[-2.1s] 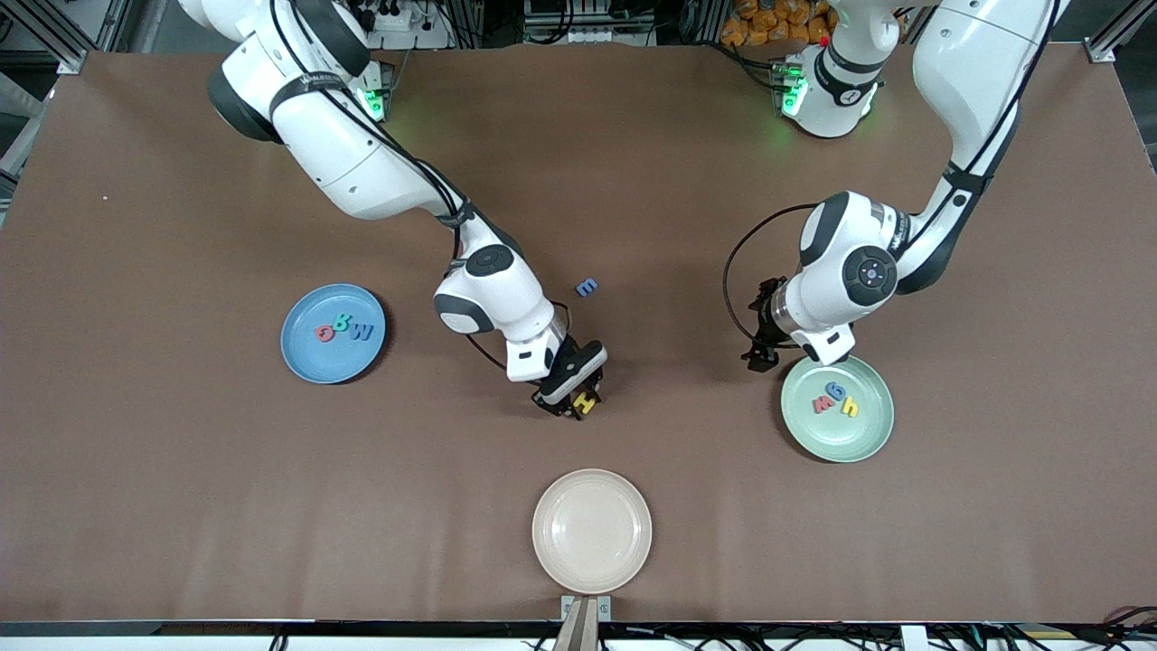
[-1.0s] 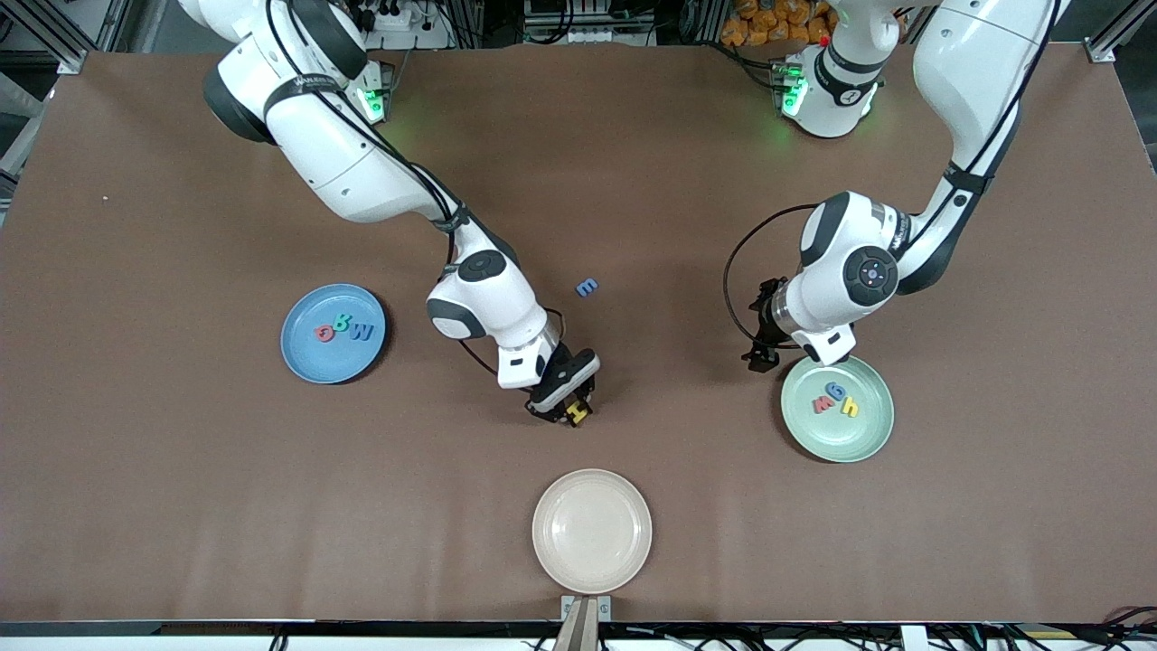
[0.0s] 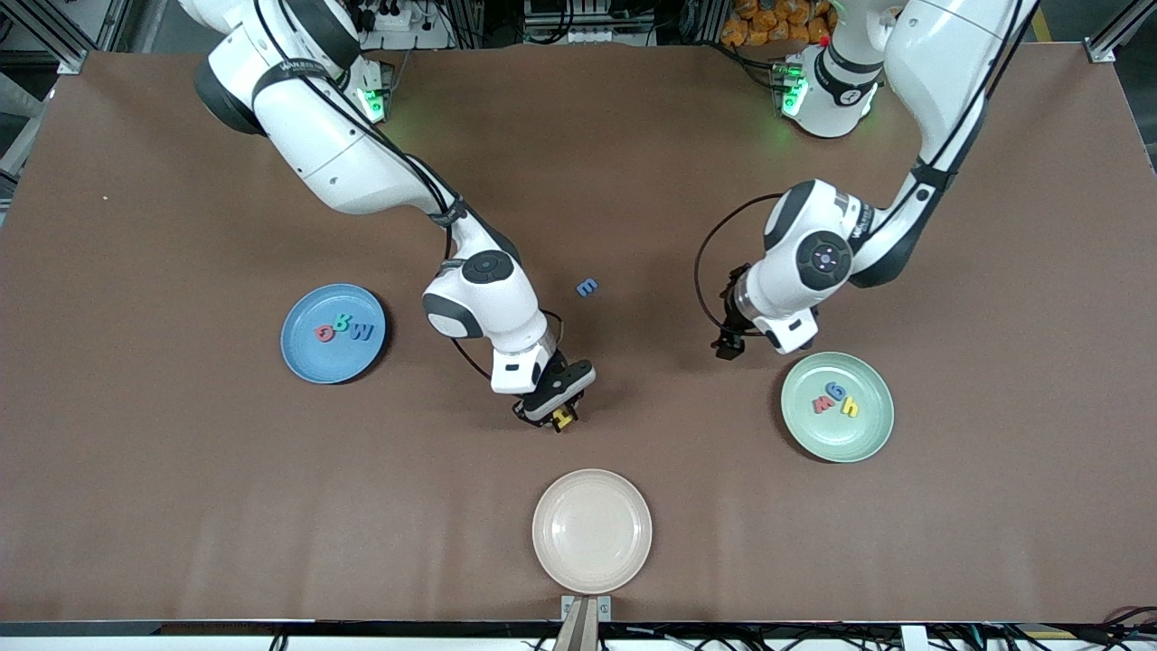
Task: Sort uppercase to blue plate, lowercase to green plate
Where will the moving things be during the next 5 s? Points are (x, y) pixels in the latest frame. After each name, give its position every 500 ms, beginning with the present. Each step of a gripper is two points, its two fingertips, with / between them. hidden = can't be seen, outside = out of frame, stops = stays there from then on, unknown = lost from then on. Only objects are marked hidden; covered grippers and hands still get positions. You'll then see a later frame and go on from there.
yellow letter H: (562, 418) (552, 418) hidden hidden hidden hidden hidden hidden (336, 349) stops
robot's left gripper: (718, 346)/(724, 300) (681, 333)/(688, 287) (651, 331)/(652, 285) (622, 327)/(607, 282) (606, 323)/(588, 283) (599, 321)/(581, 282) (606, 330)/(587, 291) (594, 310)/(579, 271) stops
robot's right gripper: (558, 430)/(573, 419) (548, 424)/(563, 413) (509, 430)/(523, 418) (461, 410)/(476, 399) (401, 375)/(416, 363) (330, 335)/(344, 324) (318, 342)/(333, 332) (325, 354)/(340, 343) (314, 358)/(349, 335) (298, 329)/(339, 310) (228, 289)/(279, 270)

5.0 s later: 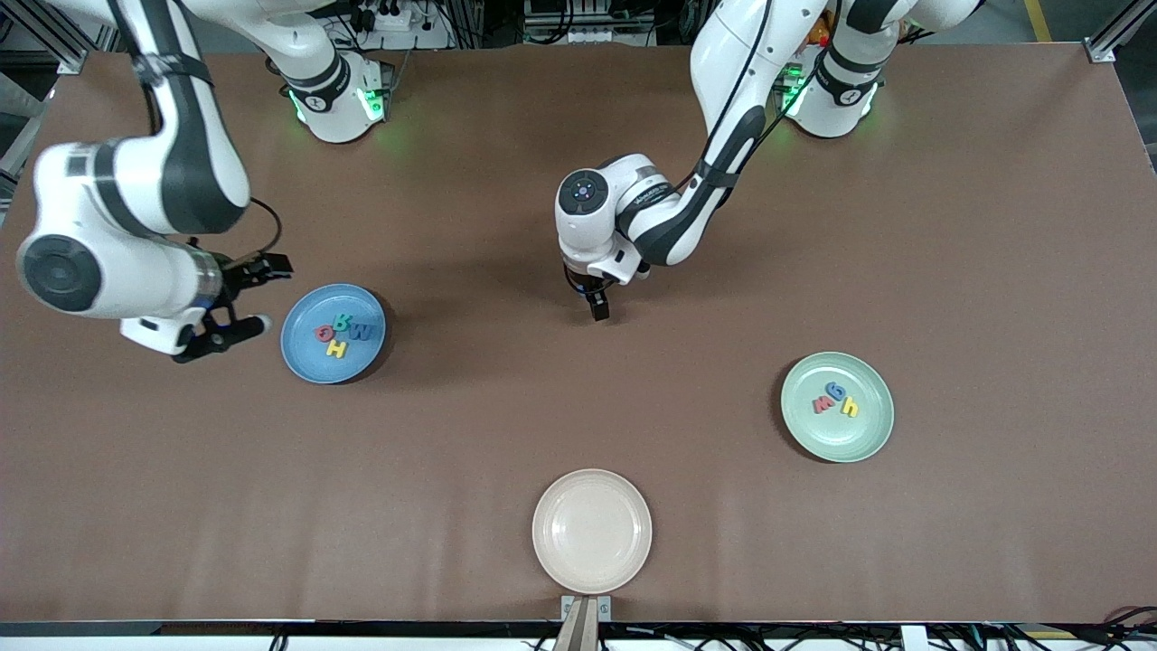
blue letter m: (586, 288) (605, 308) (624, 328) (673, 357) (754, 397) (835, 437) stops
robot's left gripper: (598, 314)/(584, 276) (592, 307)/(584, 287) (601, 314)/(596, 303) (710, 379)/(701, 367) (862, 421)/(849, 411) (872, 428)/(839, 398) (872, 440)/(855, 390) (873, 435)/(884, 387) (851, 399)/(887, 364) (855, 356)/(909, 337) (890, 286)/(959, 282)
robot's right gripper: (236, 293)/(286, 273) (145, 272)/(208, 257) (123, 264)/(191, 254) (113, 256)/(184, 247) (113, 268)/(182, 262) (102, 249)/(172, 244) stops

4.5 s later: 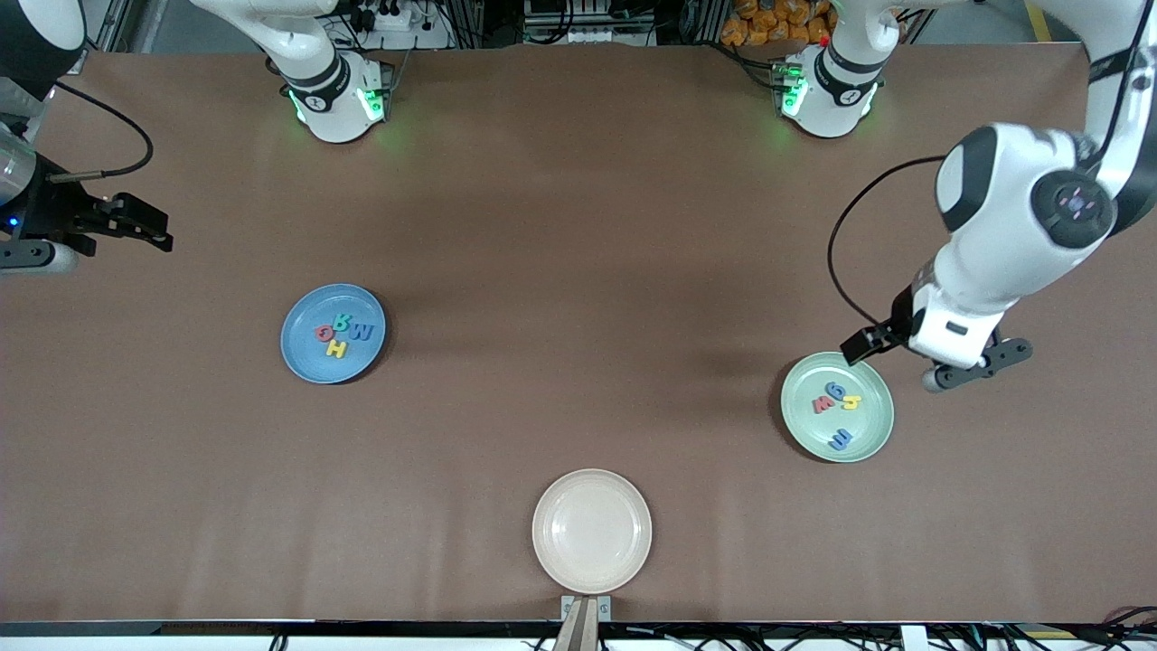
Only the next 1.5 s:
robot's left gripper: (853, 359)/(906, 339) (887, 291)/(955, 286) (924, 241)/(1001, 241) (939, 223)/(1019, 225)

